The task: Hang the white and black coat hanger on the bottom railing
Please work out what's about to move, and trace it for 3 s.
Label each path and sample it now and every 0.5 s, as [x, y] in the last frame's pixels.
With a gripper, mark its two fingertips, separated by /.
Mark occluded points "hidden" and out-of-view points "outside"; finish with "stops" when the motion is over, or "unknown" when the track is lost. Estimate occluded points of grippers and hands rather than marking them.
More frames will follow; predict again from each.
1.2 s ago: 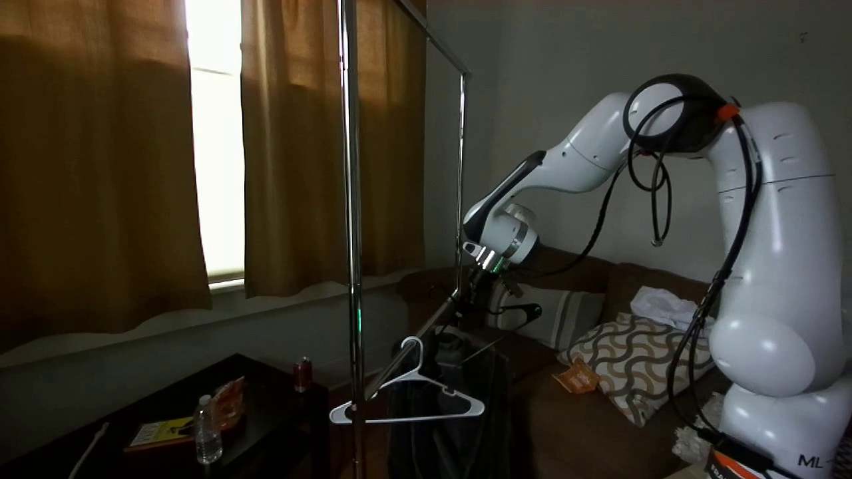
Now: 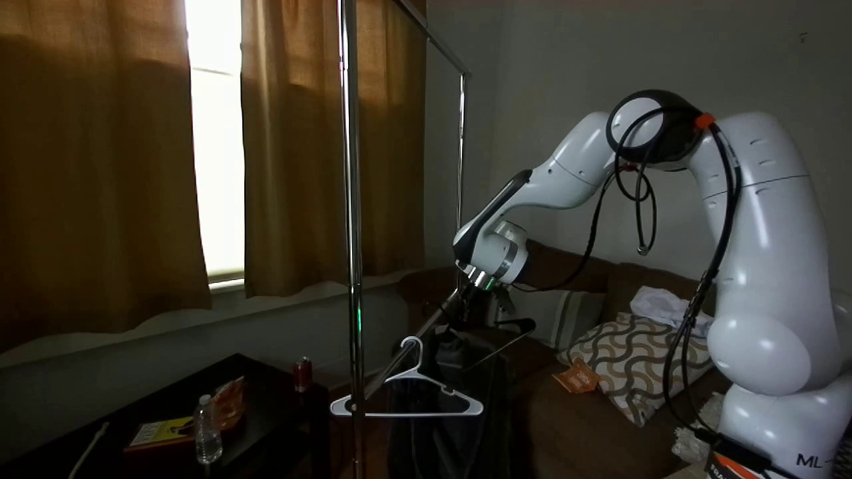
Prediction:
black coat hanger: [494, 341] [486, 352] [477, 363] [397, 354] [383, 360] [384, 359] [430, 385]
gripper: [448, 337]/[448, 338] [440, 344]/[440, 345] [436, 353]/[436, 354] [438, 348]/[437, 357] [439, 330]/[444, 342] [453, 297]/[458, 306] [468, 266]/[473, 274]

